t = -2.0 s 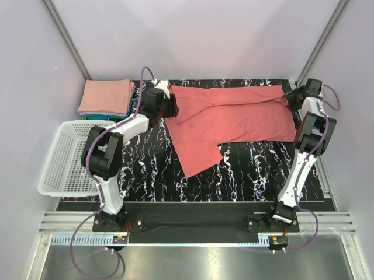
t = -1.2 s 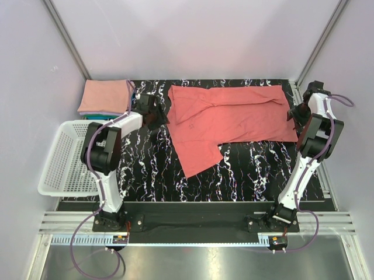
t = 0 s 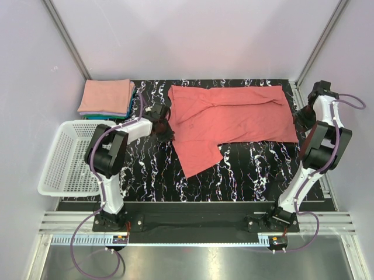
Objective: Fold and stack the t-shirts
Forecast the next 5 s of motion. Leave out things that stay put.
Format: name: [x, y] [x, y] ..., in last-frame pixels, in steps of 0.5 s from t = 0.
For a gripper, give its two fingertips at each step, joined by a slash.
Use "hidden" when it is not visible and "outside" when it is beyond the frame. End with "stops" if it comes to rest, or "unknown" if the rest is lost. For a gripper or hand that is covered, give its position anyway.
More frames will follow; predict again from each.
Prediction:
coral red t-shirt: [225, 121] [219, 127] [212, 131] [210, 132] stops
robot's left gripper: [173, 140]/[174, 139] [164, 148]/[164, 148] [156, 151]/[156, 151] [153, 151]/[153, 151] [147, 152]/[153, 150] [149, 114]/[158, 111] [156, 119]/[162, 115] [161, 119]/[166, 115] [162, 116]/[168, 112] [165, 122]/[171, 118] [164, 123]/[170, 119]
robot's right gripper: [296, 124]/[301, 132] [289, 136]/[295, 143] [282, 145]/[287, 152] [285, 151]/[285, 151] [287, 152]/[289, 156] [289, 109]/[296, 118] [269, 105]/[274, 111] [266, 102]/[269, 106] [265, 110]/[269, 114] [267, 111]/[268, 112] [271, 107]/[271, 107]

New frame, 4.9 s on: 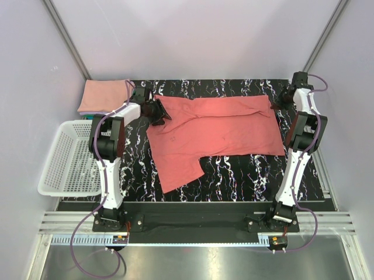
robot's left gripper: [165, 123]/[170, 119] [164, 124]/[170, 120] [164, 124]/[170, 120] [163, 124]/[169, 120] [161, 125]/[168, 121] [157, 122]/[165, 119] [154, 97]/[159, 95] [154, 106]/[160, 104] [155, 106]/[162, 103] [163, 96]/[171, 94] [172, 111]/[180, 111]
robot's right gripper: [271, 108]/[271, 108] [267, 104]/[270, 106] [268, 107]/[268, 107] [270, 102]/[270, 102] [272, 100]/[273, 102] [265, 109]/[266, 110] [267, 110]/[267, 110] [268, 111]/[268, 111] [270, 111]/[271, 112] [269, 100]/[273, 105] [257, 93]/[261, 97]

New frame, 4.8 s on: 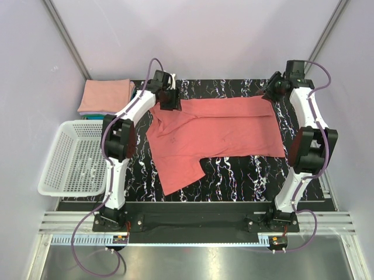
robot's left gripper: [172, 110]/[180, 109] [173, 115]/[180, 115] [177, 116]/[183, 116] [180, 120]/[185, 120] [186, 124]/[192, 124] [188, 129]/[193, 129] [180, 108]/[186, 107] [163, 107]/[169, 105] [161, 105]/[167, 103] [162, 102]/[168, 100] [161, 84]/[169, 80]
robot's right gripper: [259, 93]/[263, 97] [257, 94]/[261, 98] [257, 94]/[261, 98] [257, 94]/[261, 98] [258, 94]/[262, 97] [257, 96]/[261, 100] [257, 103]/[259, 104] [259, 108]/[259, 108] [263, 105]/[263, 105] [264, 102]/[264, 102] [266, 90]/[270, 98]

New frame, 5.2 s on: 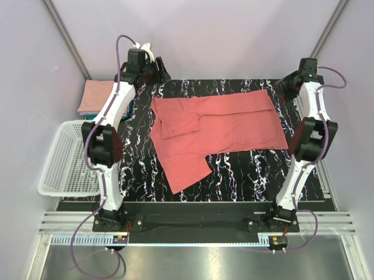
coral red t-shirt: [212, 131] [212, 131] [212, 131] [212, 131] [212, 131] [212, 131] [212, 131] [212, 131] [212, 131] [215, 127] [217, 121]
robot's left gripper: [161, 81]/[171, 79] [179, 142]/[188, 146] [178, 177]/[185, 183] [185, 178]/[191, 185] [187, 182]/[192, 188] [191, 183]/[193, 185] [187, 184]/[187, 184] [186, 184]/[186, 184] [185, 181]/[185, 181] [181, 160]/[181, 160] [175, 127]/[175, 127]
robot's right gripper: [274, 89]/[279, 98] [286, 136]/[289, 142] [283, 138]/[285, 143] [282, 140]/[284, 146] [283, 140]/[286, 146] [283, 142]/[286, 149] [285, 143]/[288, 150] [286, 146]/[289, 152] [288, 148]/[288, 148] [293, 138]/[293, 138] [289, 126]/[289, 126]

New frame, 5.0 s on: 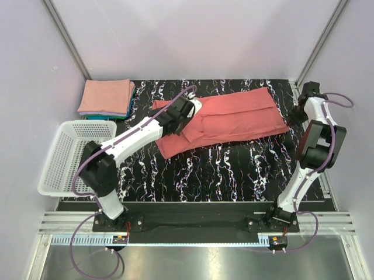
robot's left gripper: [175, 126]/[175, 126] [169, 118]/[169, 118] [168, 119]/[168, 119] [169, 115]/[169, 115] [168, 112]/[168, 112] [168, 112]/[168, 112] [169, 108]/[169, 108] [170, 108]/[170, 108] [170, 107]/[170, 107] [166, 104]/[174, 107] [166, 112]/[175, 114]
robot's right gripper: [289, 126]/[289, 126] [288, 115]/[288, 115] [281, 113]/[281, 113] [281, 111]/[281, 111] [279, 109]/[279, 109] [278, 108]/[278, 108] [278, 105]/[278, 105] [278, 107]/[278, 107] [278, 105]/[278, 105] [273, 102]/[279, 109] [276, 102]/[278, 105]

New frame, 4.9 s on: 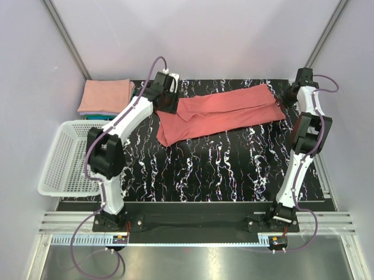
coral red t-shirt: [218, 114] [218, 114] [219, 113] [219, 113] [219, 113] [219, 113] [218, 115] [218, 120] [218, 125] stops
robot's left gripper: [166, 109]/[175, 111] [163, 146]/[172, 147] [162, 145]/[171, 144] [167, 143]/[174, 143] [167, 142]/[174, 144] [169, 143]/[174, 143] [167, 145]/[167, 145] [162, 147]/[162, 147] [157, 151]/[158, 151] [163, 122]/[169, 120] [175, 127]/[180, 125]
robot's right gripper: [276, 103]/[278, 106] [272, 107]/[274, 110] [274, 103]/[278, 110] [278, 112]/[283, 119] [280, 110]/[284, 117] [279, 112]/[283, 118] [282, 118]/[282, 118] [283, 128]/[283, 128] [283, 144]/[285, 146] [283, 129]/[293, 141] [276, 108]/[284, 121]

